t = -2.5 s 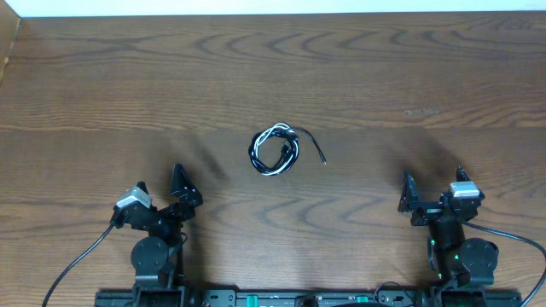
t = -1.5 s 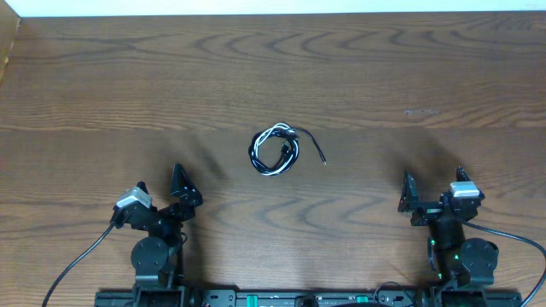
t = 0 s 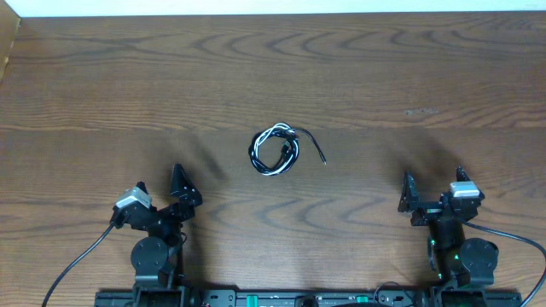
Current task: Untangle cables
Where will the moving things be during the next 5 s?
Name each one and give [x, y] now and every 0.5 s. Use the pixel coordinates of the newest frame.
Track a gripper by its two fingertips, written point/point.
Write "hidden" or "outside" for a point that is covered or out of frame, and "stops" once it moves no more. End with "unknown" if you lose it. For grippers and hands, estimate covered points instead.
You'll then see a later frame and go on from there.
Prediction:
robot's left gripper: [144, 182]/[179, 166] [144, 182]/[179, 166] [161, 177]/[197, 168] [156, 167]/[199, 173] [146, 172]/[194, 178] [170, 151]/[214, 144] [183, 149]/[222, 137] [196, 149]/[218, 141] [211, 149]/[212, 149] [216, 130]/[219, 129] [215, 143]/[228, 136]
robot's right gripper: [406, 171]/[453, 168] [409, 169]/[457, 166] [413, 164]/[464, 160] [402, 170]/[454, 154] [387, 191]/[438, 159] [385, 159]/[431, 121] [359, 122]/[386, 103] [326, 138]/[346, 126] [316, 137]/[330, 127] [311, 135]/[313, 135] [298, 136]/[313, 135]

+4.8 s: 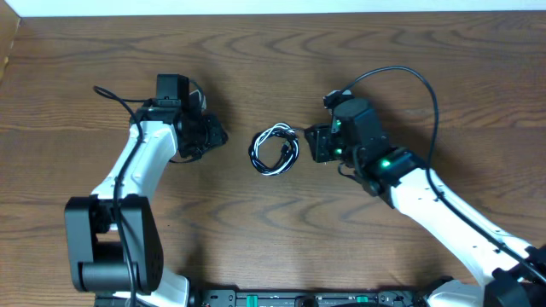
black cable: [279, 150] [279, 150] [279, 150] [279, 150] [276, 150] [271, 150] [267, 150] [263, 150] [264, 150] [269, 150] [277, 149]
white cable: [276, 148] [276, 148] [276, 148] [276, 148] [273, 148] [268, 148] [264, 148] [260, 148] [260, 148] [265, 147] [274, 147]
robot's left gripper: [215, 141]/[227, 136] [215, 146]/[229, 140] [225, 149]/[236, 145] [241, 150]/[256, 148] [251, 151]/[253, 151] [238, 151]/[240, 150] [232, 153]/[245, 146] [236, 151]/[241, 149] [231, 152]/[240, 148] [243, 154]/[253, 151] [249, 151]/[250, 151]
robot's right gripper: [305, 133]/[318, 131] [297, 143]/[311, 143] [293, 148]/[301, 148] [292, 145]/[299, 145] [293, 145]/[298, 145] [289, 145]/[301, 145] [287, 144]/[303, 144] [294, 144]/[295, 144] stops

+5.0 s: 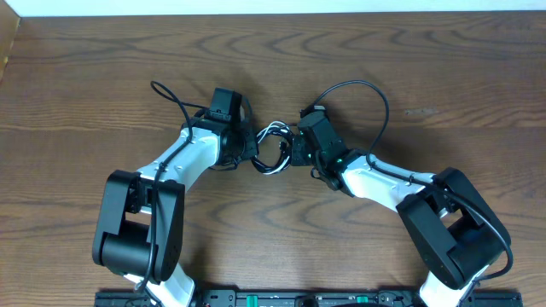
black cable: [277, 149] [260, 150] [242, 150] [235, 150] [235, 150] [236, 151] [241, 153] [248, 156] [252, 159] stops
white cable: [274, 147] [256, 147] [239, 148] [232, 148] [232, 148] [233, 149] [237, 152] [243, 156] [247, 159] stops
robot's left gripper: [249, 151]/[250, 151] [227, 153]/[228, 153] [205, 157]/[206, 157] [208, 144]/[216, 141] [229, 162]/[240, 160] [229, 162]/[241, 160] [241, 164]/[253, 163] [242, 164]/[254, 163] [251, 166]/[262, 166] [257, 164]/[258, 164] [261, 166]/[262, 166]

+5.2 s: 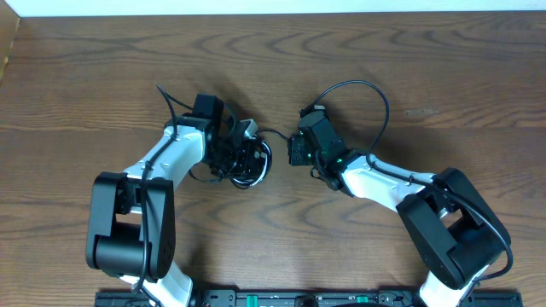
black cable: [252, 160] [253, 176] [253, 180] [253, 180] [253, 180] [253, 180] [248, 178] [242, 176] [234, 174] [227, 172] [221, 170]
white cable: [247, 160] [250, 175] [249, 180] [249, 180] [249, 180] [249, 180] [243, 178] [237, 176] [229, 173] [222, 171] [217, 169]
robot's left gripper: [261, 172]/[262, 172] [266, 191]/[267, 191] [259, 208]/[271, 208] [261, 183]/[270, 183] [254, 180]/[263, 178] [257, 183]/[266, 182] [255, 188]/[263, 187] [218, 175]/[225, 173] [209, 166]/[216, 162] [219, 174]/[227, 171] [216, 180]/[224, 178]

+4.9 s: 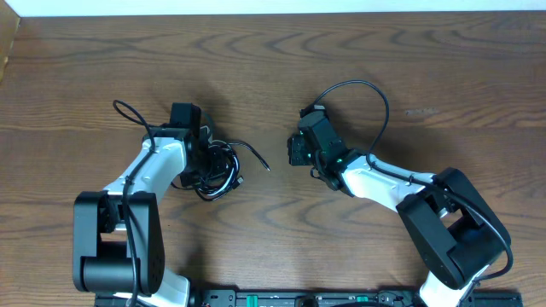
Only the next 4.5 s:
black cable: [221, 170] [223, 171] [224, 172] [228, 173] [229, 173] [231, 174] stops
white cable: [217, 169] [218, 170] [220, 171] [224, 172] [225, 172] [226, 173] stops
robot's left gripper: [216, 178]/[225, 175] [217, 180]/[226, 177] [218, 181]/[227, 179] [226, 180]/[235, 179] [230, 181]/[238, 180] [232, 184]/[239, 183] [221, 183]/[223, 183] [219, 165]/[221, 164] [214, 175]/[215, 174] [221, 173]/[222, 173]
robot's right gripper: [289, 142]/[299, 142] [289, 142]/[299, 142] [289, 142]/[299, 142] [289, 142]/[299, 142] [289, 142]/[299, 142] [289, 142]/[299, 142] [289, 142]/[299, 142] [259, 158]/[279, 148] [245, 163]/[256, 154] [242, 165]/[248, 158]

